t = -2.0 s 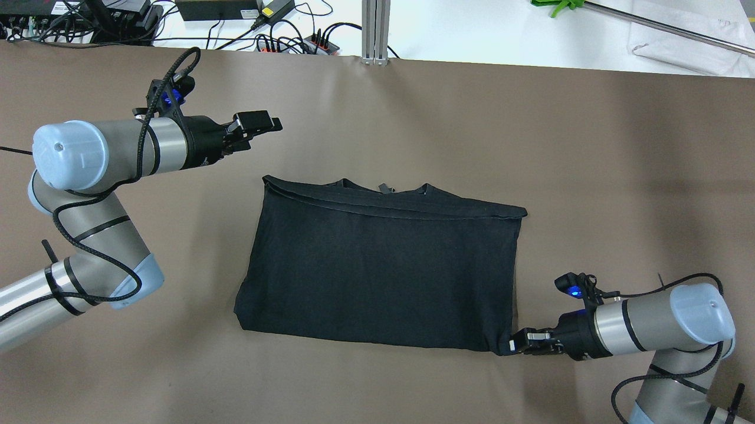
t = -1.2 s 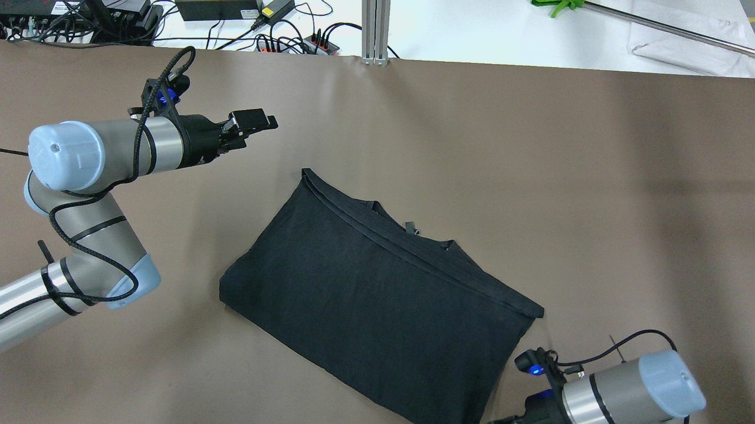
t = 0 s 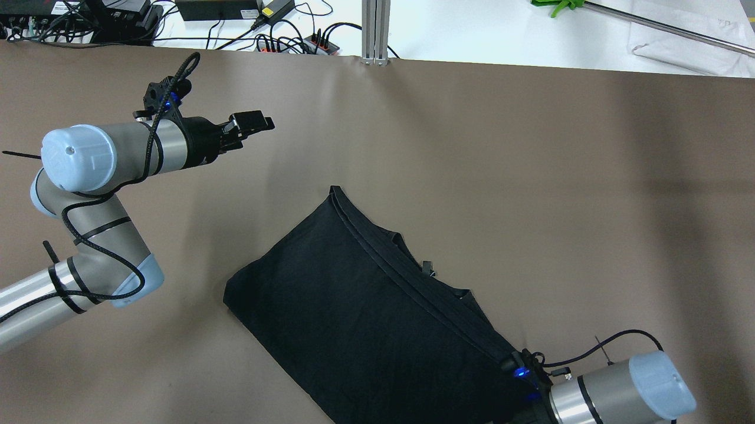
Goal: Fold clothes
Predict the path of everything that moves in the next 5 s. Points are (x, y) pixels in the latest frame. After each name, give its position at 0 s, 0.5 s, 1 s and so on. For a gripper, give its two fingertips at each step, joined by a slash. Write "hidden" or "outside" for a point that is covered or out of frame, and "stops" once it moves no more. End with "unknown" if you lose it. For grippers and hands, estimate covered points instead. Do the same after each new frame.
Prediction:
black folded shirt: (379, 330) (379, 330) (379, 330) (379, 330) (379, 330) (379, 330) (379, 330) (379, 330) (379, 330) (379, 323) (375, 313)
robot's left gripper: (243, 143)/(272, 125) (245, 166)/(276, 150) (231, 220)/(263, 207) (225, 262)/(258, 251) (222, 276)/(255, 267) (221, 281)/(255, 272) (224, 286)/(255, 278) (234, 292)/(258, 286) (248, 289)/(249, 289) (245, 267)/(246, 267) (260, 215)/(262, 214)
robot's right gripper: (455, 402)/(479, 404) (489, 307)/(515, 319) (515, 267)/(541, 284) (526, 248)/(552, 266) (526, 242)/(552, 262) (527, 242)/(553, 261) (527, 241)/(553, 260) (530, 238)/(556, 258) stops

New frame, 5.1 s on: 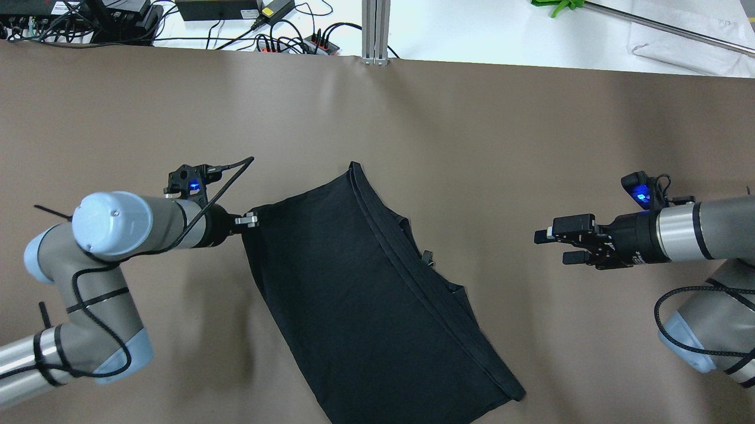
black folded shirt: (374, 311) (348, 231) stops
robot's left gripper: (271, 195)/(272, 195) (289, 118)/(291, 117) (291, 98)/(302, 97) (272, 82)/(308, 77) (263, 73)/(301, 67) (237, 76)/(275, 72) (208, 79)/(244, 77) (204, 81)/(240, 78) stops
robot's right gripper: (535, 232)/(560, 252) (534, 225)/(560, 246) (531, 226)/(557, 246) (501, 214)/(532, 233) (484, 195)/(522, 203) (447, 182)/(489, 182) (400, 181)/(441, 176) (386, 201)/(425, 196) stops

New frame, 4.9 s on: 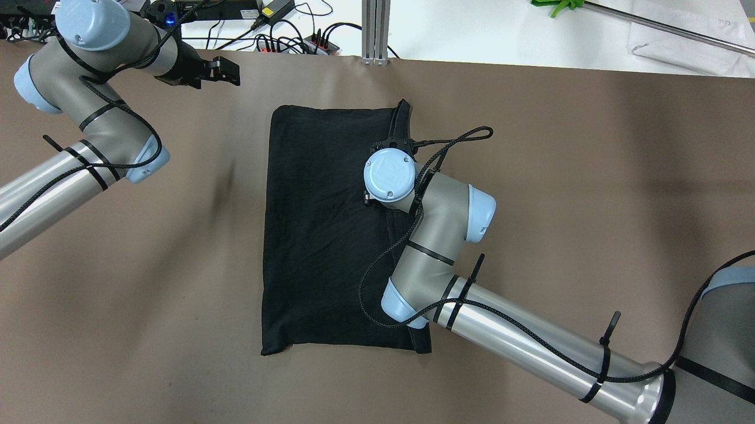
robot's left gripper: (202, 84)/(238, 82) (205, 85)/(241, 82) (209, 85)/(245, 82) (222, 91)/(257, 87) (226, 93)/(261, 89) (226, 94)/(261, 90) (224, 95)/(260, 91) stops
robot's right gripper: (384, 203)/(421, 200) (388, 204)/(425, 201) (398, 204)/(435, 201) (405, 195)/(442, 192) (412, 191)/(449, 188) (425, 191)/(462, 187) (448, 191)/(485, 185) (441, 185)/(479, 180) (424, 187)/(462, 184) (417, 197)/(455, 194) (413, 197)/(450, 194)

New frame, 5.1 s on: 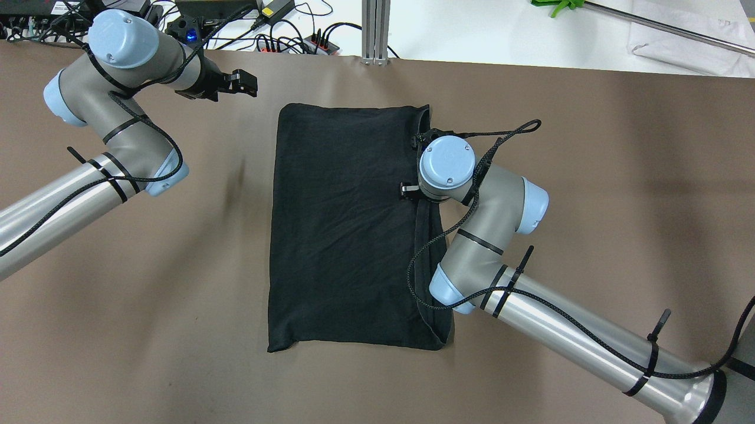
robot's left gripper: (219, 97)/(255, 93) (220, 98)/(256, 94) (222, 100)/(258, 96) (229, 103)/(265, 99) (229, 102)/(265, 97) (207, 77)/(243, 74) (194, 67)/(230, 65) (190, 66)/(226, 64) stops
robot's right gripper: (414, 197)/(451, 194) (420, 198)/(456, 194) (437, 202)/(474, 198) (444, 200)/(481, 195) (422, 180)/(460, 176) (371, 144)/(409, 141) (371, 142)/(406, 140) (393, 150)/(427, 148) (415, 150)/(448, 151) (398, 126)/(434, 134) (374, 180)/(409, 195)

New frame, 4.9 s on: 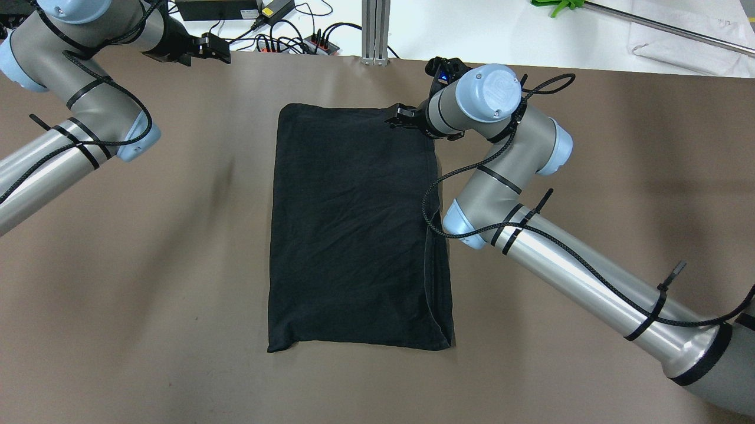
robot's left gripper: (193, 61)/(229, 59) (190, 57)/(226, 55) (187, 56)/(224, 53) (186, 57)/(223, 54) (184, 58)/(221, 55) (179, 63)/(216, 60) (176, 65)/(213, 62) (176, 66)/(212, 63) (177, 65)/(213, 62) (179, 65)/(216, 62) (177, 101)/(211, 92)
robot's right gripper: (379, 159)/(414, 174) (376, 218)/(410, 232) (402, 237)/(437, 250) (407, 242)/(443, 256) (403, 268)/(439, 283) (395, 299)/(431, 313) (404, 303)/(440, 316) (393, 300)/(427, 313) (392, 299)/(402, 304) (383, 296)/(386, 298) (381, 295)/(384, 296)

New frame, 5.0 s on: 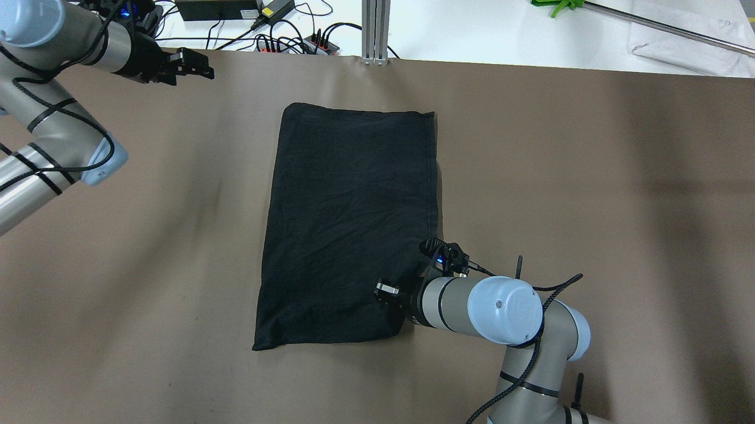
robot's left gripper: (177, 100)/(211, 92) (222, 200)/(254, 185) (249, 273)/(281, 260) (265, 327)/(298, 317) (263, 347)/(296, 339) (269, 349)/(302, 340) (275, 348)/(308, 340) (275, 347)/(306, 339) (286, 344)/(305, 339) (304, 337)/(309, 335) (306, 326)/(307, 326)
robot's right gripper: (381, 295)/(384, 296) (387, 291)/(390, 292) (388, 285)/(392, 287) (390, 279)/(393, 281) (396, 276)/(399, 278) (397, 278)/(400, 279) (396, 278)/(399, 279) (396, 278)/(399, 279) (396, 278)/(399, 279) (399, 279)/(402, 281) (407, 304)/(410, 305)

